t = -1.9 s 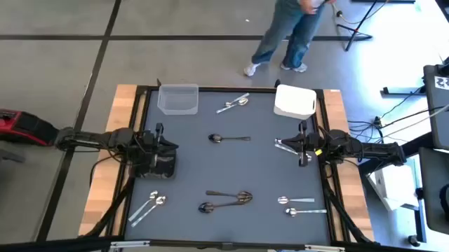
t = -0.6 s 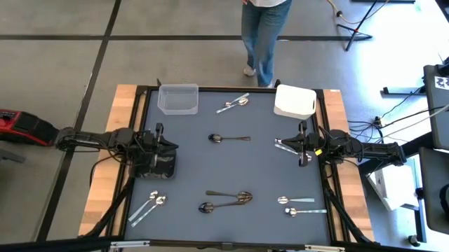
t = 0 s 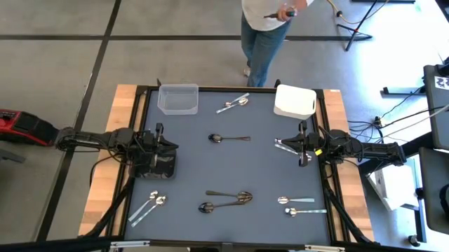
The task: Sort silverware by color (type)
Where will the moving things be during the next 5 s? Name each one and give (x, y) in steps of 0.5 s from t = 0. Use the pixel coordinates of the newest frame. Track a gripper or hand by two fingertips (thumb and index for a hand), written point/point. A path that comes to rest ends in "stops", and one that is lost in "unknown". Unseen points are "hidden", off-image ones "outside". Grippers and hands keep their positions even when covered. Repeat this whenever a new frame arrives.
dark metal spoon: (229, 139) (229, 139) (229, 139) (229, 139) (229, 139) (229, 139) (231, 136) (235, 131) (239, 127) (268, 108) (288, 97)
hand on the left: outside (251, 8)/(249, 12) (249, 13)/(247, 16) (233, 7)/(231, 11) outside outside outside outside (177, 29)/(175, 33) (172, 33)/(171, 37) (169, 31)/(168, 36)
hand on the right: (282, 10)/(278, 17) (265, 9)/(257, 13) (264, 20)/(258, 26) (247, 17)/(240, 22) (223, 10)/(218, 14) (199, 3)/(196, 7) (188, 8)/(185, 13) (185, 21)/(182, 27) (182, 34)/(179, 41) (181, 38)/(178, 44) (179, 36)/(176, 42)
robot's left gripper: (179, 147)/(179, 147) (176, 139)/(176, 139) (175, 132)/(175, 132) (175, 132)/(175, 132) (176, 132)/(176, 132) stops
robot's right gripper: (282, 142)/(282, 142) (283, 139)/(283, 139) (276, 131)/(276, 131) (253, 129)/(253, 129) (234, 137)/(236, 131) (227, 141)/(228, 137) (228, 139)/(228, 139) (229, 134)/(229, 134) (238, 128)/(238, 128) (264, 109)/(264, 109) (286, 97)/(286, 97)

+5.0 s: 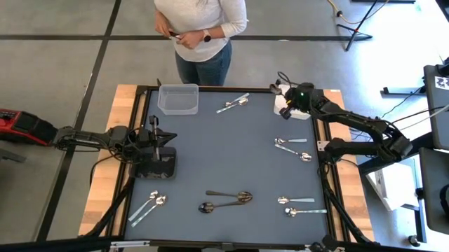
dark metal spoon: (230, 195) (230, 195) (230, 195) (230, 195) (230, 195) (230, 195) (230, 195) (230, 195) (230, 195) (232, 191) (235, 182)
hand on the left: (169, 31)/(168, 36) (169, 29)/(168, 34) (172, 29)/(170, 34) (174, 30)/(171, 35) (173, 32)/(170, 37) (173, 32)/(171, 37) (161, 27)/(159, 31) (162, 24)/(160, 27) (163, 20)/(161, 24) (165, 20)/(162, 23) (167, 25)/(165, 27)
hand on the right: (179, 36)/(176, 42) (179, 35)/(177, 40) (180, 36)/(177, 41) (179, 34)/(179, 40) (182, 34)/(180, 42) (184, 37)/(180, 44) (184, 41)/(180, 45) (184, 41)/(180, 45) (184, 41)/(180, 45) (185, 42)/(182, 46) (189, 45)/(185, 47)
robot's right gripper: (286, 97)/(286, 97) (293, 98)/(293, 98) (292, 99)/(294, 97) (277, 103)/(280, 98) (256, 131)/(257, 125) (240, 174)/(240, 167) (227, 195)/(226, 188) (227, 198)/(226, 192) (229, 198)/(228, 193) (229, 193)/(229, 191) (231, 181)/(231, 180)

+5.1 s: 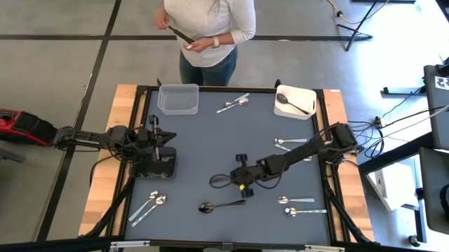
dark metal spoon: (236, 181) (250, 157) (273, 121) (291, 105) (296, 100) (295, 99) (294, 103) stops
hand on the left: (168, 25)/(166, 28) (167, 21)/(165, 25) (166, 20)/(164, 23) (162, 16)/(160, 19) (157, 15)/(155, 18) (158, 9)/(156, 13) (168, 12)/(165, 16) (172, 15)/(169, 18) stops
hand on the right: (189, 45)/(185, 48) (186, 43)/(183, 46) (184, 41)/(181, 44) (179, 32)/(176, 38) (176, 31)/(170, 40) (177, 31)/(173, 37) (185, 37)/(178, 38) (187, 41)/(180, 40) (186, 40)/(180, 40) (184, 39)/(178, 39) (182, 38)/(176, 38)
robot's right gripper: (232, 178)/(232, 178) (246, 156)/(246, 156) (272, 121)/(272, 120) (292, 103)/(292, 103) (298, 100)/(298, 100) (295, 101)/(298, 98) (283, 102)/(287, 98) (255, 128)/(257, 122) (238, 159)/(238, 153) (225, 186)/(225, 179) (223, 205)/(221, 198)

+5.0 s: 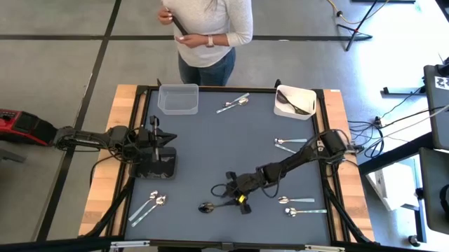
dark metal spoon: (221, 206) (221, 205) (220, 203) (225, 193) (229, 182) (246, 162) (268, 134) (287, 112) (295, 107) stops
hand on the left: (171, 15)/(170, 19) (175, 16)/(173, 20) (179, 17)/(175, 22) (171, 16)/(168, 21) (171, 18)/(169, 22) (171, 17)/(170, 21) (175, 17)/(174, 22) (178, 17)/(177, 21) (180, 18)/(180, 22) stops
robot's right gripper: (224, 206)/(222, 200) (224, 208)/(222, 202) (223, 201)/(223, 200) (227, 192)/(227, 192) (231, 182)/(231, 182) (247, 161)/(247, 161) (268, 131)/(268, 131) (289, 110)/(289, 110) (295, 106)/(295, 106) (297, 105)/(297, 105) (291, 105)/(296, 101)

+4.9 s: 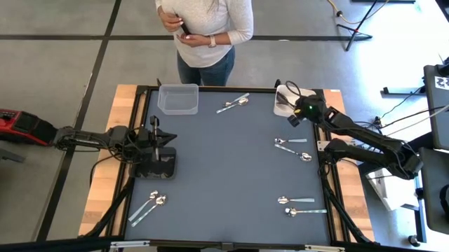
hand on the left: (180, 19)/(181, 23) (180, 20)/(179, 24) (175, 19)/(174, 23) (170, 17)/(168, 22) (165, 15)/(164, 20) (161, 13)/(159, 18) (155, 7)/(153, 11) outside outside outside outside
hand on the right: (186, 36)/(177, 36) (188, 40)/(179, 39) (186, 37)/(178, 39) (184, 35)/(177, 39) (182, 33)/(175, 38) (180, 31)/(173, 36) (174, 23)/(167, 27) (161, 8)/(157, 10) outside outside outside
robot's left gripper: (177, 136)/(177, 136) (177, 131)/(178, 136) (179, 131)/(180, 137) (192, 130)/(193, 136) (210, 125)/(212, 130) (221, 114)/(223, 119) (220, 107)/(222, 111) (218, 108)/(220, 112) (219, 111)/(220, 113) (220, 116)/(220, 117) (210, 113)/(210, 114)
robot's right gripper: (295, 106)/(299, 102) (274, 113)/(278, 107) (253, 124)/(256, 117) (250, 119)/(253, 111) (248, 124)/(250, 115) (247, 131)/(249, 122) stops

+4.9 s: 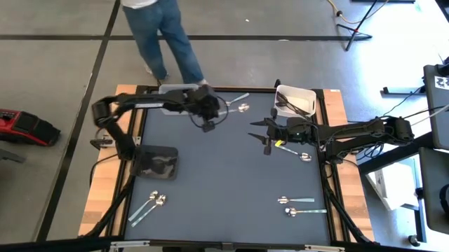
silver spoon: (232, 111) (194, 97) (185, 98) (179, 99) stops
robot's left gripper: (215, 114)/(215, 115) (179, 106)/(180, 107) (166, 103)/(167, 104) (167, 105)/(169, 107) (188, 100)/(191, 104) (210, 103)/(213, 107) (227, 99)/(229, 103) (231, 101)/(233, 105) (230, 98)/(232, 102) (230, 97)/(231, 102) (208, 111)/(209, 117)
robot's right gripper: (249, 133)/(250, 124) (248, 132)/(250, 123) (248, 132)/(250, 123) (248, 132)/(250, 123) (248, 132)/(250, 123) (248, 132)/(250, 123) (248, 132)/(250, 123) (248, 132)/(250, 123) (248, 132)/(250, 123) (251, 128)/(253, 120) (247, 122)/(250, 114)

